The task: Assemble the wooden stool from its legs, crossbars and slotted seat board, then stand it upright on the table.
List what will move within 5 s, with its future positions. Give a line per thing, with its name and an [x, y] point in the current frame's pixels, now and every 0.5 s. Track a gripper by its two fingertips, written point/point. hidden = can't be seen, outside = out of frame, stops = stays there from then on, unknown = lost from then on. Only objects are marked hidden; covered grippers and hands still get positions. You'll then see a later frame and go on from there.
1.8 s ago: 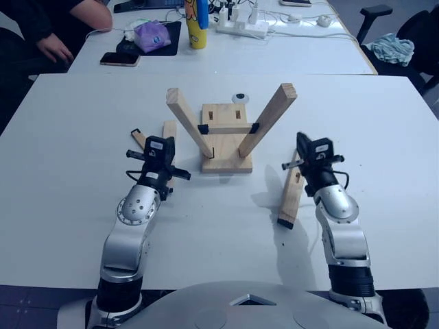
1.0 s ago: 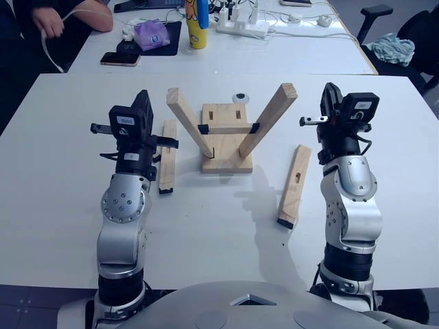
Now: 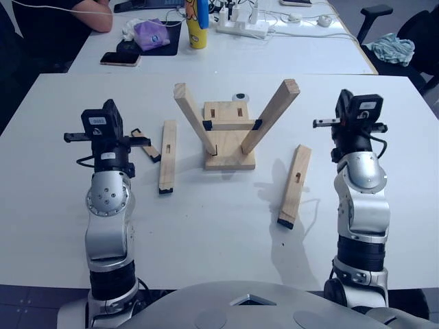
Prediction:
wooden stool seat with two legs attached: [232, 127] [233, 127] [233, 126] [229, 126] [218, 125] [238, 130] [239, 131] [238, 130] [236, 130] [232, 130] [228, 130]
left gripper: [109, 99]/[112, 99] [155, 130]/[157, 130] [201, 160]/[202, 161] [217, 173]/[218, 175] [209, 164]/[210, 167] [211, 145]/[211, 147] [167, 139]/[168, 141] [206, 161]/[207, 163] [218, 163]/[219, 165] [211, 152]/[212, 154] [204, 141]/[205, 143]
right gripper: [342, 90]/[345, 89] [312, 102]/[315, 101] [283, 114]/[285, 112] [255, 127]/[256, 125] [239, 134]/[239, 132] [224, 137]/[224, 134] [270, 127]/[270, 125] [276, 128]/[277, 126] [272, 136]/[273, 133] [261, 148]/[261, 146] [249, 160]/[250, 158]

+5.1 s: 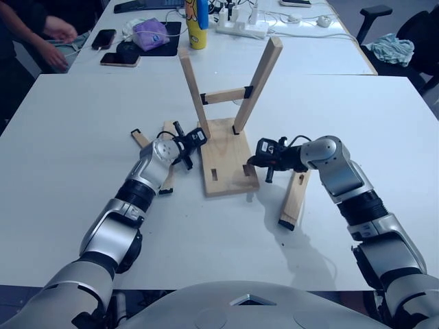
slotted wooden leg: [298, 188] [298, 188] [298, 188] [298, 185] [299, 181] [288, 175] [278, 168] stops
left gripper: [202, 138]/[204, 141] [195, 144]/[196, 146] [187, 150]/[189, 152] [186, 150]/[188, 151] [187, 148]/[188, 149] [189, 147]/[190, 149] [163, 136]/[165, 137] [134, 131]/[137, 131] [149, 144]/[152, 144] [158, 146]/[160, 146] [155, 146]/[158, 146]
right gripper: [247, 162]/[248, 160] [276, 167]/[276, 165] [304, 171]/[304, 169] [307, 172]/[307, 169] [303, 171]/[303, 169] [287, 166]/[287, 163] [277, 149]/[277, 147] [276, 143]/[277, 141] [263, 155]/[264, 153] [256, 158]/[257, 156] [255, 160]/[257, 158]

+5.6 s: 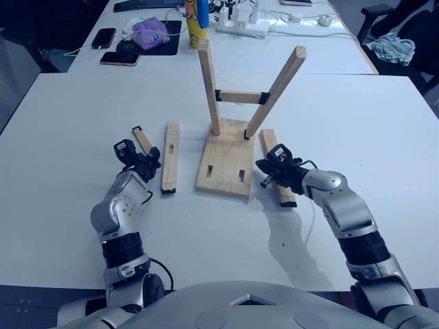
short wooden crossbar with black ends: [146, 144] [146, 143] [147, 142] [147, 141] [151, 138] [159, 136] [166, 133] [199, 134] [206, 138] [208, 140] [210, 142]
left gripper: [153, 147]/[156, 147] [151, 145]/[157, 143] [144, 143]/[154, 139] [140, 140]/[152, 137] [144, 136]/[156, 137] [151, 134]/[164, 138] [158, 132]/[171, 138] [191, 131]/[204, 139] [200, 135]/[212, 142] [202, 138]/[213, 145] [204, 141]/[215, 148]
right gripper: [255, 163]/[257, 161] [251, 162]/[252, 160] [250, 161]/[251, 158] [250, 158]/[252, 156] [245, 151]/[246, 150] [236, 141]/[237, 140] [228, 131]/[228, 130] [219, 118]/[221, 117] [217, 110]/[219, 104] [217, 116]/[220, 110] [217, 121]/[221, 115]

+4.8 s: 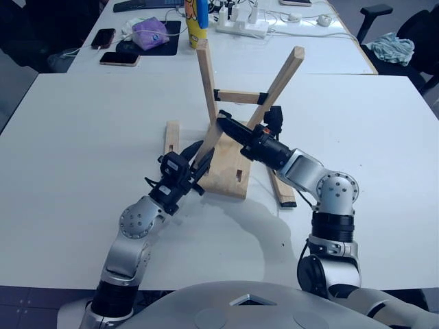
short wooden crossbar with black ends: [209, 142] [211, 143] [209, 147] [251, 141] [293, 135] [300, 140] [294, 140] [294, 141] [292, 144] [294, 150] [295, 150]
left gripper: [203, 141]/[214, 147] [204, 141]/[215, 148] [197, 126]/[219, 139] [194, 130]/[217, 141] [192, 133]/[216, 143] [193, 134]/[217, 145] [195, 134]/[218, 146] [196, 134]/[218, 146] [197, 132]/[219, 144] [202, 129]/[224, 144] [201, 128]/[223, 142]
right gripper: [217, 120]/[220, 114] [218, 121]/[222, 117] [214, 125]/[218, 120] [257, 122]/[263, 118] [300, 120]/[307, 116] [308, 125]/[316, 122] [303, 127]/[310, 124] [303, 127]/[310, 125] [300, 134]/[308, 131] [298, 141]/[306, 138] [292, 149]/[300, 148]

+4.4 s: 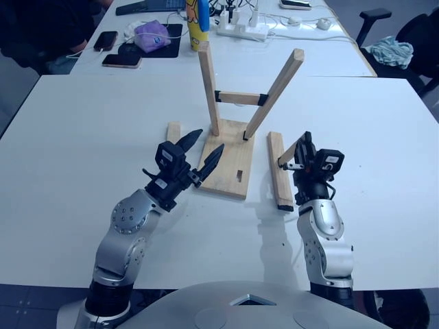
slotted wooden leg: [280, 171] [282, 174] [284, 175] [284, 177] [285, 178] [285, 179] stops
left gripper: [202, 129]/[224, 144] [201, 128]/[223, 142] [200, 127]/[222, 141] [198, 128]/[220, 142] [195, 130]/[217, 143] [190, 132]/[213, 143] [184, 134]/[208, 143] [184, 137]/[208, 146] stops
right gripper: [299, 140]/[307, 136] [293, 147]/[301, 146] [291, 151]/[299, 151] [291, 153]/[301, 152] [290, 153]/[303, 151] [291, 133]/[308, 129] [291, 101]/[307, 97] [291, 125]/[304, 123] [293, 128]/[299, 127] [297, 136]/[303, 134] [296, 138]/[303, 136]

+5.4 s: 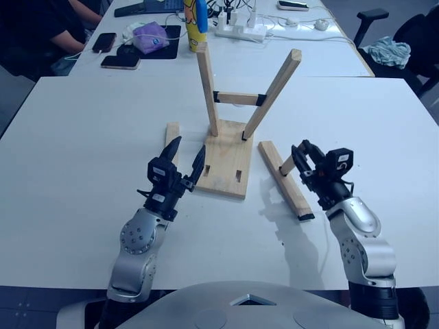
slotted wooden leg: [286, 181] [287, 181] [286, 180] [285, 179] [285, 178] [285, 176] [285, 176] [284, 176] [282, 170] [290, 162] [307, 160]
short wooden crossbar with black ends: [294, 158] [296, 159] [294, 158] [292, 158] [291, 157] [291, 156] [291, 156] [290, 156] [289, 150] [302, 139] [327, 130]
left gripper: [181, 136]/[204, 145] [182, 136]/[206, 143] [180, 135]/[204, 142] [177, 134]/[201, 141] [175, 133]/[199, 139] [172, 138]/[197, 144] [169, 147]/[194, 152] [168, 147]/[194, 153] [173, 144]/[198, 150] [182, 148]/[207, 153] [192, 145]/[215, 150]
right gripper: [293, 145]/[305, 141] [309, 55]/[318, 53] [299, 77]/[307, 75] [290, 100]/[295, 98] [288, 107]/[292, 106] [291, 123]/[298, 120] [290, 161]/[303, 155] [283, 185]/[300, 176] [277, 179]/[293, 170] [287, 170]/[301, 161] [308, 168]/[320, 157]

